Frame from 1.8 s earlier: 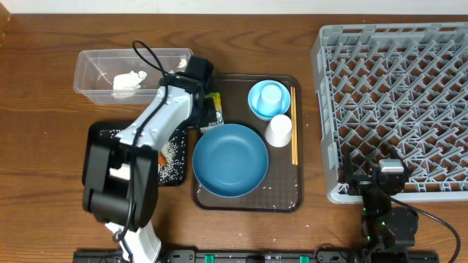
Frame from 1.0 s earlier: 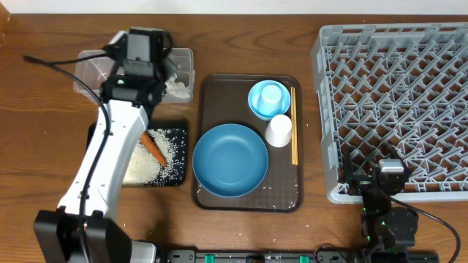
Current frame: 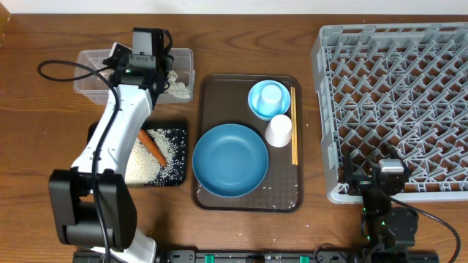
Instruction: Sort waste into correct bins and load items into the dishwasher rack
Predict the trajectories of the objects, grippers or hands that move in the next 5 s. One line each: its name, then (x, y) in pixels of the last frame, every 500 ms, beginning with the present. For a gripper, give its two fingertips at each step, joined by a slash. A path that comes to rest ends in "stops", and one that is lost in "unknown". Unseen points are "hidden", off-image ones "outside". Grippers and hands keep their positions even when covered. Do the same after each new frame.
robot's left gripper: (148, 79)/(159, 57) (102, 111)/(122, 78) (57, 158)/(66, 119) (60, 175)/(69, 133) stops
robot's right gripper: (347, 149)/(389, 149) (347, 149)/(389, 149) (347, 149)/(389, 149) (347, 149)/(389, 149) (339, 150)/(379, 147) (311, 178)/(317, 162) (317, 163)/(325, 150) (270, 124)/(300, 116) (199, 155)/(232, 136) (197, 188)/(214, 174) (201, 191)/(217, 178)

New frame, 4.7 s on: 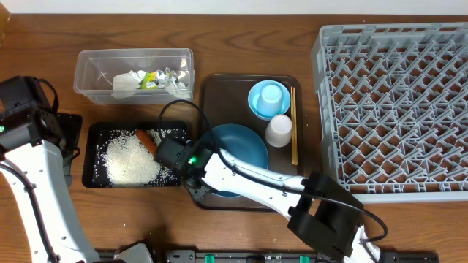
dark blue plate: (230, 160) (230, 160) (240, 160) (299, 100) (358, 46) (404, 27) (415, 37) (420, 54) (420, 72) (421, 77) (420, 80)
robot's right gripper: (199, 187)/(215, 175) (204, 192)/(215, 183) (210, 181)/(210, 181) (213, 130)/(213, 130) (352, 38)/(352, 38) (405, 24)/(405, 24) (421, 35)/(421, 35) (447, 45)/(445, 48) (462, 46)/outside (459, 11)/outside (300, 57)/(338, 60)

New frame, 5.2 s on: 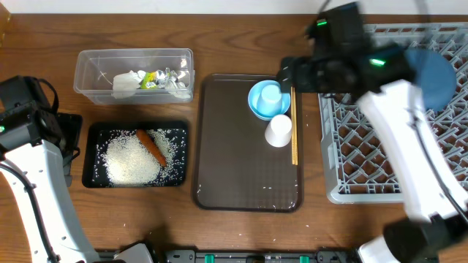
pale pink cup: (279, 131) (279, 131) (279, 131) (279, 131) (279, 131) (338, 103) (389, 92) (427, 106) (450, 117) (451, 121) (451, 121)
robot's right gripper: (276, 82)/(315, 82) (262, 112)/(298, 108) (266, 126)/(299, 122) (268, 129)/(294, 126) (269, 130)/(289, 128) (291, 102)/(314, 102) (424, 80)/(447, 94) (463, 102)/outside (452, 101)/outside (451, 94)/(454, 96) (454, 105)/(454, 105)

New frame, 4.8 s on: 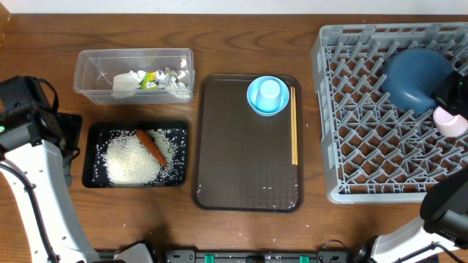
light blue cup: (269, 94) (269, 94) (269, 94) (269, 94) (269, 94) (269, 94) (269, 94) (273, 89) (283, 79) (321, 69) (440, 66)
robot's right gripper: (445, 104)/(445, 104) (452, 109)/(452, 109) (456, 113)/(456, 113) outside (322, 46)/(358, 50) (251, 75)/(284, 71) (257, 88)/(286, 86) (256, 94)/(284, 92) (261, 93)/(279, 91) (326, 42)/(348, 45) outside

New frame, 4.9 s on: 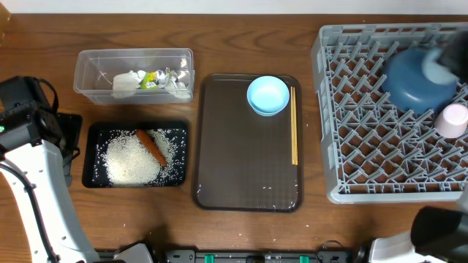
light blue cup: (440, 66) hidden hidden hidden (467, 151) (467, 151) (467, 151) (467, 151) (467, 151) (467, 151) hidden
light blue bowl: (268, 96) (268, 96) (268, 96) (268, 96) (268, 96) (268, 96) (268, 96) (268, 98) (280, 101) (337, 103) (369, 122)
robot's right gripper: (453, 55)/outside outside outside outside outside (326, 25)/(361, 26) (240, 86)/(264, 78) (239, 110)/(251, 105) (254, 106)/(254, 106) (317, 94)/(317, 94) (359, 115)/(359, 115)

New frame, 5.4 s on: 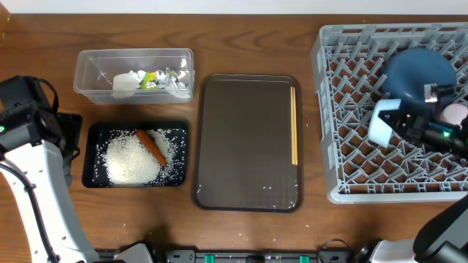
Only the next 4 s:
light blue bowl: (385, 123) (385, 115) (391, 122) (397, 129) hidden hidden hidden (402, 137) (402, 137)
robot's right gripper: (380, 114)/(380, 114) (384, 107)/(384, 107) (393, 113)/(393, 113) (398, 118)/(407, 138) (381, 112)/(407, 128) (289, 114)/(322, 117) (269, 115)/(299, 116) (262, 130)/(290, 129) (262, 130)/(289, 129)

